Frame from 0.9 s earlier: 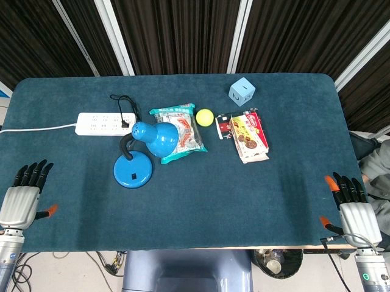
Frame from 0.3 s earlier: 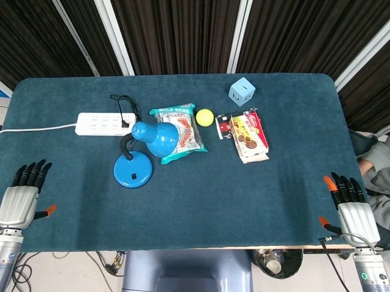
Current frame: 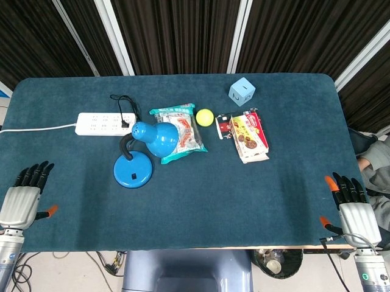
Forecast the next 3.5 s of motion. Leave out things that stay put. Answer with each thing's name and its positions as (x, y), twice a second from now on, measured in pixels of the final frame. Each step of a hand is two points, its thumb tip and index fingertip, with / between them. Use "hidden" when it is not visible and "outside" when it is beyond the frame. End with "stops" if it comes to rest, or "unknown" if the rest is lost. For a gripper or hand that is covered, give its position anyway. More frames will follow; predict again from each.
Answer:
left robot hand: (57, 206)/(54, 164) (82, 191)/(90, 164) (110, 195)/(119, 172) (119, 198)/(129, 174) (124, 199)/(133, 176) (125, 200)/(134, 176) (126, 198)/(134, 173) (99, 200)/(104, 165)

